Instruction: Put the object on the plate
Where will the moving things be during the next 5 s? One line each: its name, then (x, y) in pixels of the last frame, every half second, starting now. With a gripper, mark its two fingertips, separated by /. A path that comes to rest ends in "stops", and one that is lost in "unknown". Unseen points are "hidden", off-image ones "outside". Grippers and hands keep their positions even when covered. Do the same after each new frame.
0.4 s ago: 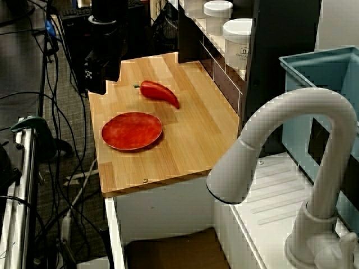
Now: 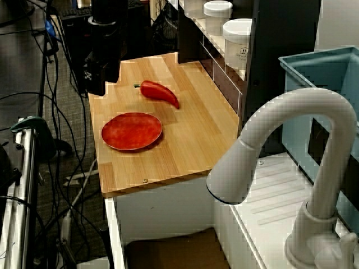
red chili pepper: (159, 93) (159, 93) (159, 93) (159, 93) (159, 93) (159, 93) (159, 92) (150, 85) (144, 73) (132, 91) (121, 110)
black robot gripper: (98, 94)/(112, 81) (117, 86)/(133, 75) (136, 78)/(155, 69) (144, 79)/(163, 69) (145, 85)/(162, 75) (147, 93)/(162, 83) (150, 100)/(162, 89) (142, 93)/(154, 82) (135, 81)/(148, 70) (124, 100)/(137, 88) (112, 119)/(127, 106)

